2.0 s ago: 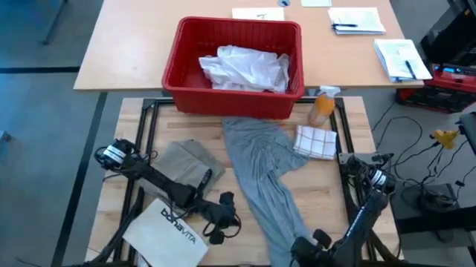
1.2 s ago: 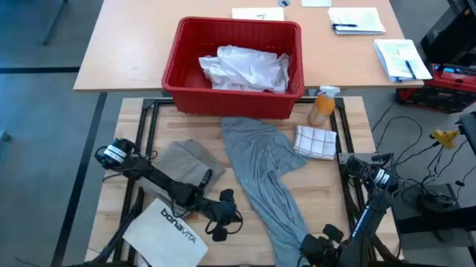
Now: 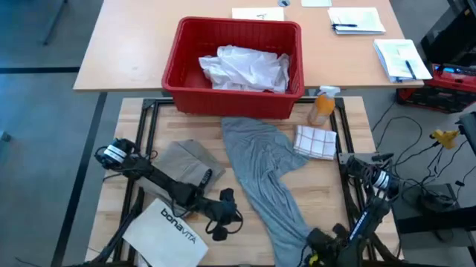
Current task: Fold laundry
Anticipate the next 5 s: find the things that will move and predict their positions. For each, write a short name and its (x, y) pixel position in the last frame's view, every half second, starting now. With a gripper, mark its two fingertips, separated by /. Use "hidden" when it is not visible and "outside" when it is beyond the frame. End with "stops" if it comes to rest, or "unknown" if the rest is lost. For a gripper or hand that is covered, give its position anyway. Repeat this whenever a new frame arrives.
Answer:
left gripper: (234, 205)/(227, 222) (234, 204)/(228, 220) (234, 204)/(228, 220) (234, 204)/(229, 220) (234, 203)/(229, 219) (234, 203)/(230, 219) (234, 202)/(230, 218) (231, 193)/(228, 211) (229, 165)/(230, 184) (231, 159)/(233, 181) (231, 181)/(234, 200)
right gripper: (309, 243)/(315, 256) (305, 233)/(312, 250) (276, 201)/(283, 219) (270, 186)/(276, 204) (273, 185)/(280, 204) (282, 185)/(289, 203) (290, 186)/(296, 203) (288, 191)/(292, 209) (277, 205)/(277, 223) (274, 250)/(279, 259) outside

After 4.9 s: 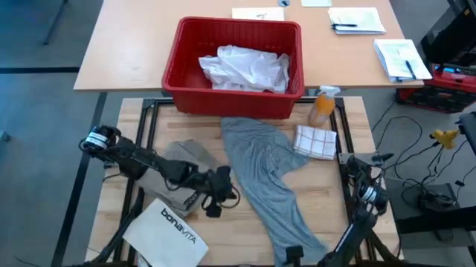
blue-gray t-shirt: (269, 185) (269, 185) (268, 183) (262, 174) stops
left gripper: (232, 178)/(235, 198) (228, 191)/(231, 206) (228, 191)/(231, 206) (227, 190)/(231, 206) (226, 177)/(227, 191) (225, 146)/(220, 155) (227, 133)/(220, 141) (231, 133)/(225, 140) (226, 133)/(220, 140) (230, 131)/(225, 137) (226, 127)/(224, 130)
right gripper: outside outside outside (283, 253)/(284, 257) (286, 241)/(286, 245) (287, 242)/(288, 245) (287, 240)/(288, 244) (286, 237)/(286, 241) (284, 235)/(284, 239) stops

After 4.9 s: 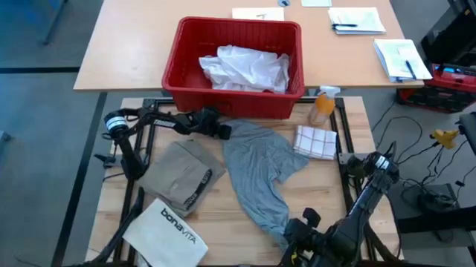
blue-gray t-shirt: (261, 172) (255, 169) (249, 165) (242, 162) (240, 159) (238, 156) (240, 146) (242, 167) (245, 126) (241, 134) (238, 141)
left gripper: (228, 130)/(226, 133) (216, 114)/(214, 118) (204, 99)/(203, 103) (192, 83)/(191, 88) (193, 76)/(192, 80) (194, 69)/(193, 73) (190, 66)/(191, 71) (220, 89)/(219, 93) (196, 56)/(196, 60) (194, 55)/(194, 60) (192, 55)/(192, 59)
right gripper: (283, 234)/(284, 237) (287, 227)/(288, 231) (290, 221)/(291, 225) (294, 215)/(295, 219) (296, 215)/(297, 219) (299, 216)/(299, 219) (297, 200)/(298, 204) (286, 218)/(288, 221) (295, 190)/(296, 194) (299, 191)/(300, 194) (303, 191)/(304, 195)

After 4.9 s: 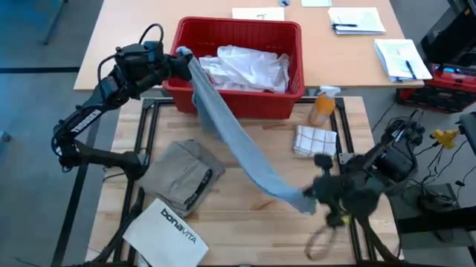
blue-gray t-shirt: (238, 141) (239, 143) (237, 138) (235, 146) (236, 179) (209, 173) (186, 189) (201, 194) (215, 199) (226, 197) (238, 190)
left gripper: (192, 55)/(192, 59) (192, 55)/(192, 59) (193, 55)/(193, 59) (187, 70)/(187, 74) (179, 93)/(179, 96) (155, 110)/(155, 113) (124, 106)/(124, 110) (161, 114)/(160, 118) (196, 120)/(195, 124) (226, 117)/(224, 121) (238, 111)/(236, 115)
right gripper: (303, 191)/(303, 195) (303, 192)/(304, 196) (301, 183)/(302, 187) (297, 190)/(298, 194) (297, 214)/(299, 220) (289, 242)/(292, 246) (273, 265)/(277, 266) (273, 262)/(277, 265) (277, 257)/(280, 261) (295, 241)/(297, 246) (311, 241)/(312, 245)

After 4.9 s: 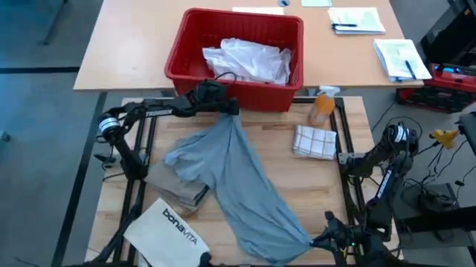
blue-gray t-shirt: (238, 191) (240, 189) (242, 188) (244, 186) (244, 187) (245, 187) (245, 187) (248, 188) (258, 190) (267, 193) (270, 194)
folded khaki garment: (184, 177) (189, 173) (189, 173) (189, 173) (189, 173) (189, 173) (189, 173) (191, 173) (195, 174) (199, 175) (201, 175)
left gripper: (237, 111)/(235, 114) (241, 113)/(239, 117) (238, 111)/(233, 119) (236, 108)/(227, 120) (215, 127)/(204, 138) (201, 143)/(188, 155) (205, 147)/(191, 160) (211, 149)/(200, 162) (217, 152)/(213, 164) (222, 155)/(226, 166) (214, 161)/(214, 171)
right gripper: (309, 240)/(311, 245) (318, 242)/(318, 246) (309, 234)/(309, 240) (300, 226)/(299, 233) (279, 188)/(275, 201) (257, 147)/(252, 162) (245, 128)/(245, 140) (250, 140)/(253, 151) (266, 160)/(269, 172) (282, 181)/(286, 192) (290, 186)/(293, 196)

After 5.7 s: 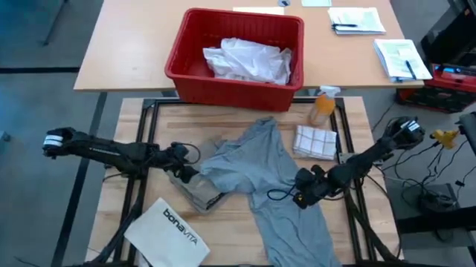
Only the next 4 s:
folded khaki garment: (205, 176) (193, 171) (187, 168) stops
left gripper: (198, 171)/(189, 180) (188, 167)/(184, 176) (194, 155)/(191, 165) (213, 156)/(225, 174) (234, 207)/(240, 231) (245, 222)/(252, 246) (244, 224)/(250, 248) stops
right gripper: (297, 186)/(300, 196) (297, 187)/(300, 197) (302, 191)/(297, 207) (293, 240)/(301, 257) (285, 266)/(295, 266) (279, 263)/(290, 266) outside outside (297, 253)/(301, 266)

